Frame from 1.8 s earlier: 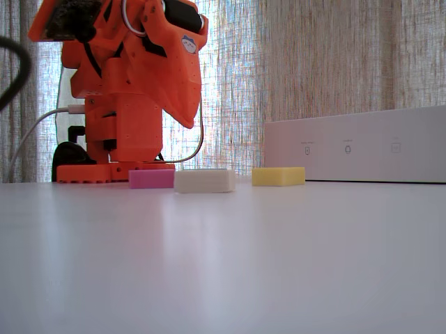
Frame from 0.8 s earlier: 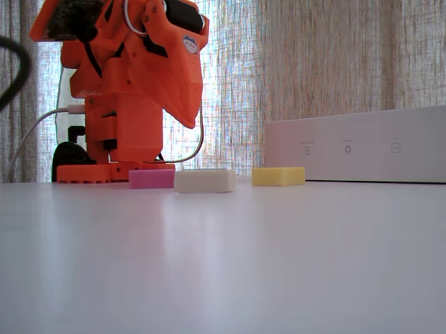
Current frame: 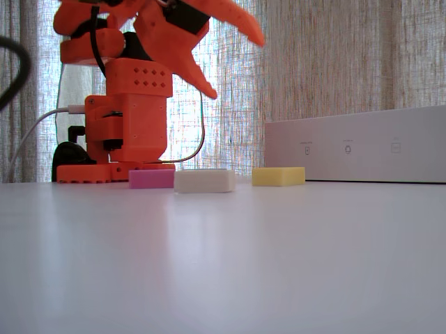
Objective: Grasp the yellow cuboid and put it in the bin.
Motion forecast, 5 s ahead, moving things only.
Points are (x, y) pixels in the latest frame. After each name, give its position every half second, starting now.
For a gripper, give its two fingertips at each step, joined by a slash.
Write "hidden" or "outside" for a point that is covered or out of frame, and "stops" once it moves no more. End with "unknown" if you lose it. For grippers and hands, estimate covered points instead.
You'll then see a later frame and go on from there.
yellow cuboid: (279, 176) (279, 176) (279, 176) (279, 176) (279, 176) (279, 176) (279, 176) (273, 170) (257, 156) hidden (373, 4)
orange gripper: (215, 97)/(263, 45) outside outside outside (243, 157)/(322, 146) (250, 165)/(321, 161) (258, 174)/(320, 176) (256, 173)/(307, 178) (243, 157)/(277, 163) outside (358, 5)/(368, 10)

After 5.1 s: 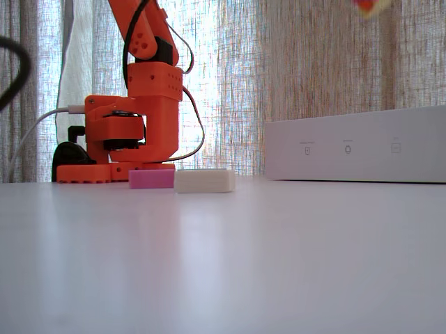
yellow cuboid: (373, 4) (351, 97) hidden hidden hidden hidden hidden hidden hidden hidden hidden
orange gripper: (358, 5)/(368, 10) (337, 107)/(362, 89) (354, 98)/(404, 58) (364, 92)/(429, 40) outside (193, 66)/(221, 17) (183, 107)/(195, 89) (177, 131)/(180, 132) stops

